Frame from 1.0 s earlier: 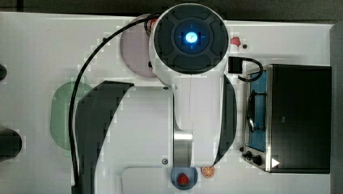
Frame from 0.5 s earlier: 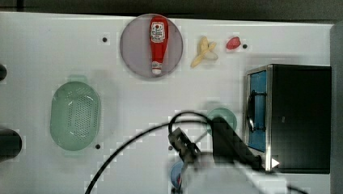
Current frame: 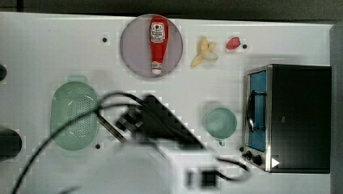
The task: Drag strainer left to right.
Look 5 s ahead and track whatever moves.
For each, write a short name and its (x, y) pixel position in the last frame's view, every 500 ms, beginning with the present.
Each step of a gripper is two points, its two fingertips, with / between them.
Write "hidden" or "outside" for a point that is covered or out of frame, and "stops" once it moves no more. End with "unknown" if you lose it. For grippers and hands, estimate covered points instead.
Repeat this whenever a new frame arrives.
green oval strainer: (76, 115) (76, 115) (76, 115) (76, 115) (79, 114) (91, 112) (94, 113) (120, 108) (152, 108) (171, 110) (179, 112)
gripper: (172, 148)/(141, 117) (98, 136)/(80, 111) (67, 146)/(58, 121) (74, 139)/(71, 117) (100, 122)/(101, 101) (106, 127)/(107, 106) (111, 128)/(112, 107) (135, 121)/(138, 99) (168, 123)/(170, 102) (185, 123)/(187, 102) (193, 125)/(192, 104)

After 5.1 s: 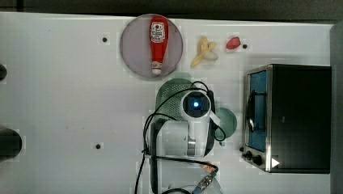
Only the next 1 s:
gripper: (193, 126)/(191, 105) (194, 119)/(181, 98) (205, 119)/(186, 92)

